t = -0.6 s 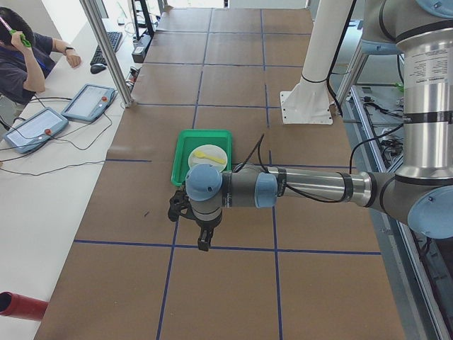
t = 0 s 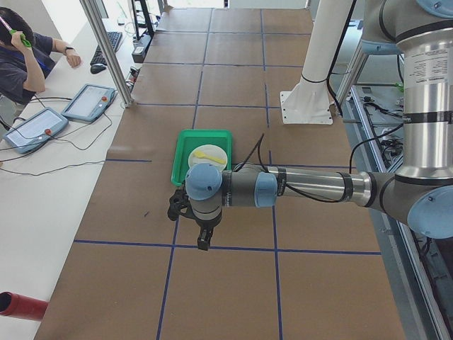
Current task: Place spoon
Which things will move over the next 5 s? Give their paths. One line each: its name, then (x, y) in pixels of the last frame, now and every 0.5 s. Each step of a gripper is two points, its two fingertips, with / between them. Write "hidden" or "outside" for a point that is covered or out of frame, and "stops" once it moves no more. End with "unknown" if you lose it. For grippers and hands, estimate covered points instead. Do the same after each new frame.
robot's left gripper: (206, 244)/(214, 218) (186, 222)/(198, 200) (184, 194)/(195, 176) (189, 169)/(197, 154) (200, 162)/(207, 149) (206, 160)/(210, 152) (206, 161)/(211, 153) (207, 162)/(211, 155) (208, 161)/(211, 156) (210, 158)/(212, 155) (208, 158)/(209, 155)

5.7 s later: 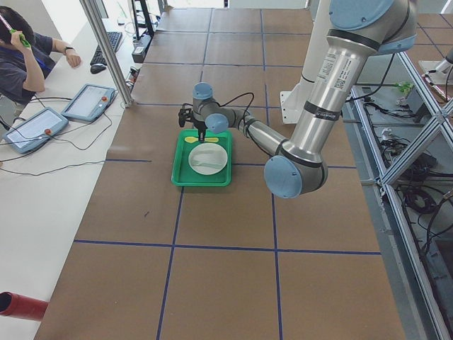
robot's left gripper: (202, 143)/(202, 140) (206, 141)/(206, 138) (207, 142)/(207, 139) (207, 140)/(207, 134) (199, 143)/(200, 129) (190, 173)/(196, 157) (183, 214)/(193, 195) (193, 249)/(203, 225) (203, 260)/(212, 234) (199, 258)/(209, 232) (198, 257)/(208, 232)

